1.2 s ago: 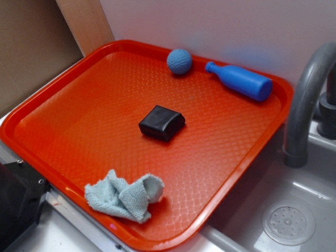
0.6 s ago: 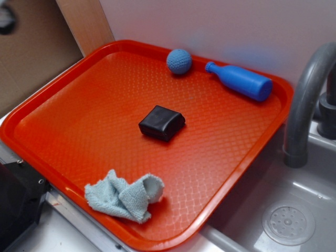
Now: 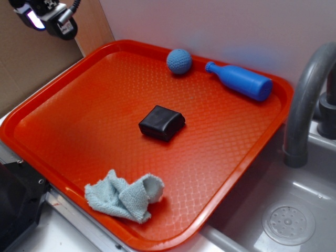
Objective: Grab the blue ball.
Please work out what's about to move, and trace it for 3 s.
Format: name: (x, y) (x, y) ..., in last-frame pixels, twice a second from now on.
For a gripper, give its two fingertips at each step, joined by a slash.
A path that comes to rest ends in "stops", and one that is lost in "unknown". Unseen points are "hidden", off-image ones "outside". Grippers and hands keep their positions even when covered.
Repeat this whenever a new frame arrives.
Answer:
blue crocheted ball: (179, 61) (179, 61) (179, 61) (179, 61) (180, 64) (160, 57) (105, 37)
robot's right gripper: (49, 25)/(70, 30) (86, 28)/(109, 35) (147, 31)/(169, 45) (160, 43)/(182, 58) (175, 52)/(188, 66) (171, 59)/(182, 68) (95, 26)/(105, 32)

